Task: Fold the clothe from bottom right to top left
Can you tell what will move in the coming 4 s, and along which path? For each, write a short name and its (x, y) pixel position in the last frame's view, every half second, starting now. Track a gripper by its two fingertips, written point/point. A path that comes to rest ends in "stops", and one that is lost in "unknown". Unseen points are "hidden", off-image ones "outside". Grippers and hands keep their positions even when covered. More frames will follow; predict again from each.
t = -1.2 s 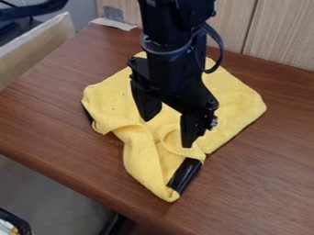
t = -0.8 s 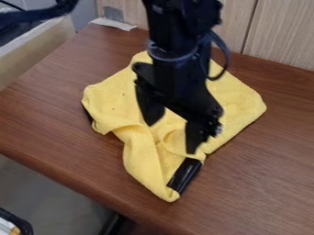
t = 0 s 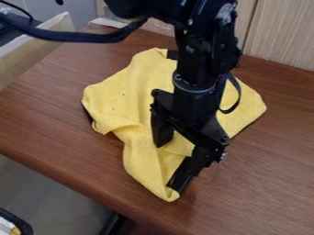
yellow cloth with black tape: (167, 114) (167, 114) (168, 114) (170, 102) (170, 87) (168, 83) (165, 82) (162, 82) (161, 84)
black robot gripper: (158, 146)/(192, 175) (162, 156)/(181, 171) (166, 155)/(173, 159) (167, 109)/(174, 113) (161, 56)/(168, 59) (149, 51)/(156, 53) (141, 62)/(149, 64) (133, 68)/(142, 70) (122, 64)/(141, 68)

